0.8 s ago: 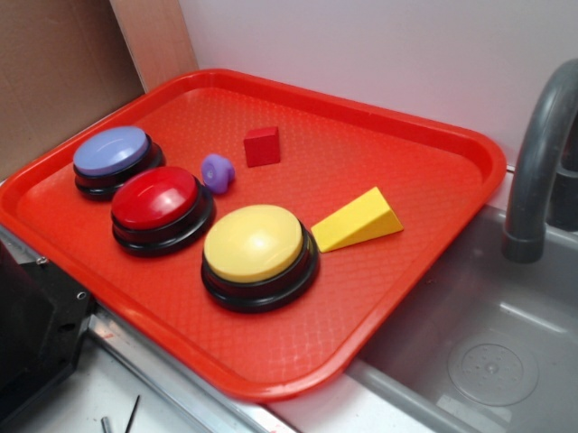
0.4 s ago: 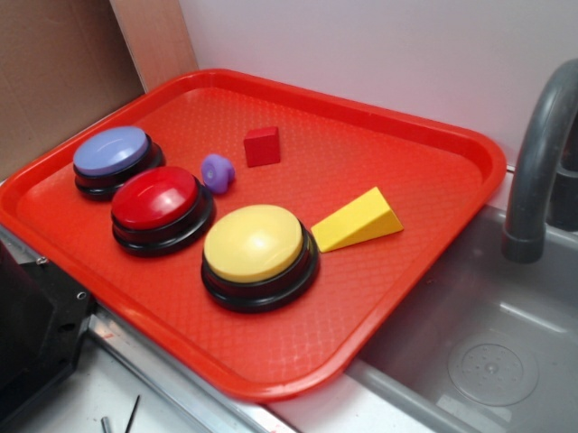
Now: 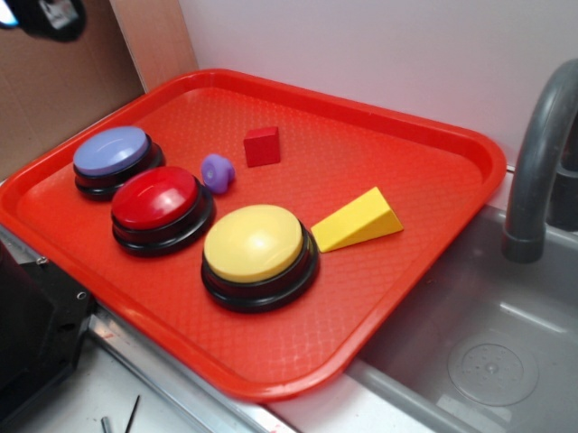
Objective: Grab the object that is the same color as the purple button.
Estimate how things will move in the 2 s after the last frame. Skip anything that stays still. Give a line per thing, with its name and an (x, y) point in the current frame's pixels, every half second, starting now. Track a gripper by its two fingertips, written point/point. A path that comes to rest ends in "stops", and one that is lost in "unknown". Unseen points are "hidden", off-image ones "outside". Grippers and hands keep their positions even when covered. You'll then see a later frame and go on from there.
robot's right gripper: (24, 22)/(73, 29) (103, 71)/(155, 81) (148, 107)/(203, 123) (182, 142)/(236, 157) (199, 170)/(252, 189)

